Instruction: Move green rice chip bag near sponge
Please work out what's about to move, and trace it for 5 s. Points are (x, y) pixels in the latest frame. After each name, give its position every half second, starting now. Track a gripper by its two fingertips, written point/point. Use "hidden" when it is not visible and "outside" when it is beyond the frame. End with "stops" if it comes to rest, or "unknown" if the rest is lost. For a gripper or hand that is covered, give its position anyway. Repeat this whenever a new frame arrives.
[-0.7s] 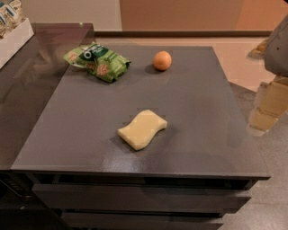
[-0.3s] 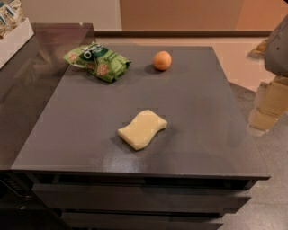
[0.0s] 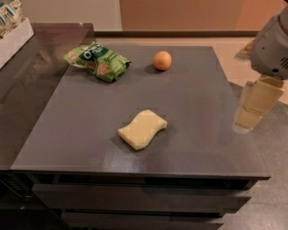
robot gripper: (240, 131)/(237, 55) (195, 122)/(199, 54) (152, 109)/(164, 50) (115, 95)/(134, 46) (94, 88)/(116, 44) (82, 84)/(104, 43) (79, 82)/(101, 42) (83, 80)/(103, 42) (89, 76)/(109, 41) (95, 72)/(114, 40) (96, 71)/(114, 41)

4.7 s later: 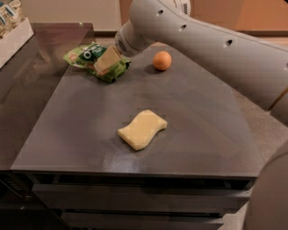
green rice chip bag: (98, 62) (98, 62) (98, 62) (99, 62) (102, 60) (97, 56) (90, 57) (87, 72) (90, 88) (103, 96) (112, 107)
robot gripper: (97, 71)/(115, 40) (95, 71)/(113, 42) (93, 72)/(110, 45) (93, 73)/(108, 48) (96, 69)/(101, 58) (93, 63)/(98, 53) (87, 64)/(93, 53) (83, 80)/(89, 68) (85, 96)/(91, 84) (94, 102)/(100, 90) (81, 112)/(110, 72)

